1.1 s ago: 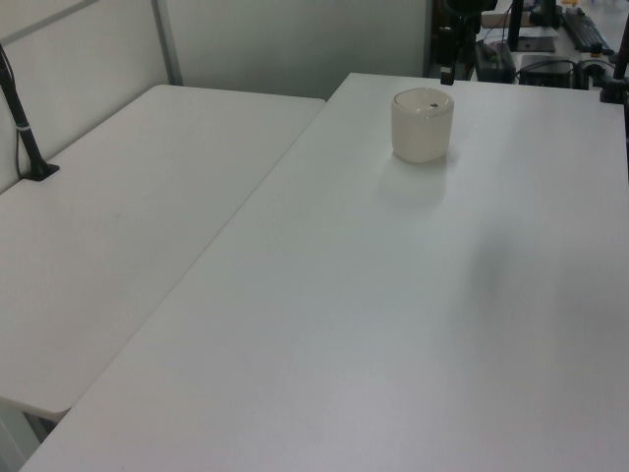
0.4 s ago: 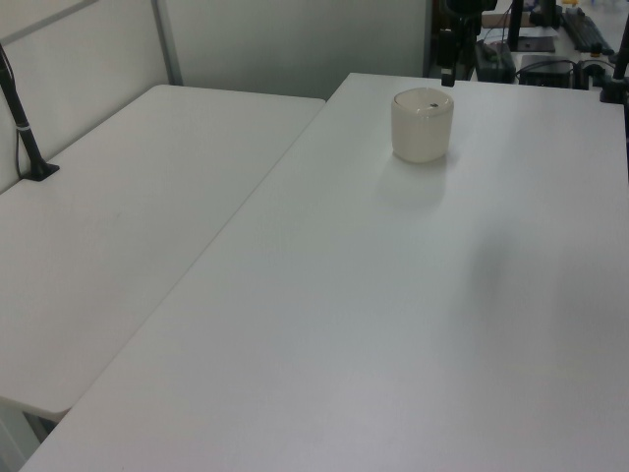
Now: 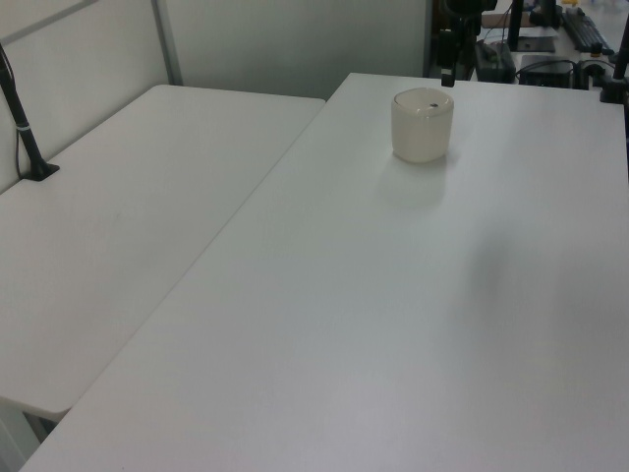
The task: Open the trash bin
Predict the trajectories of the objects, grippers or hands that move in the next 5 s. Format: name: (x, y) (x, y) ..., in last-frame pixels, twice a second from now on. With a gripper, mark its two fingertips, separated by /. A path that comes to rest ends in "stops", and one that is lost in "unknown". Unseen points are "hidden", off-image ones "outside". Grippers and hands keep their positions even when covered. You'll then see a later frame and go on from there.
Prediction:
small white trash bin: (422, 125) (422, 125) (422, 125) (422, 125) (422, 125) (422, 125) (422, 125) (422, 125) (421, 119) (420, 113) (420, 112)
gripper: (465, 65)/(448, 85) (460, 75)/(452, 87) (456, 85)/(455, 85) (448, 74)/(448, 75) (433, 74)/(432, 74) (427, 85)/(427, 85) (431, 99)/(431, 99) (431, 104)/(431, 104) (422, 83)/(421, 84) (433, 91)/(433, 92) (446, 82)/(441, 88)

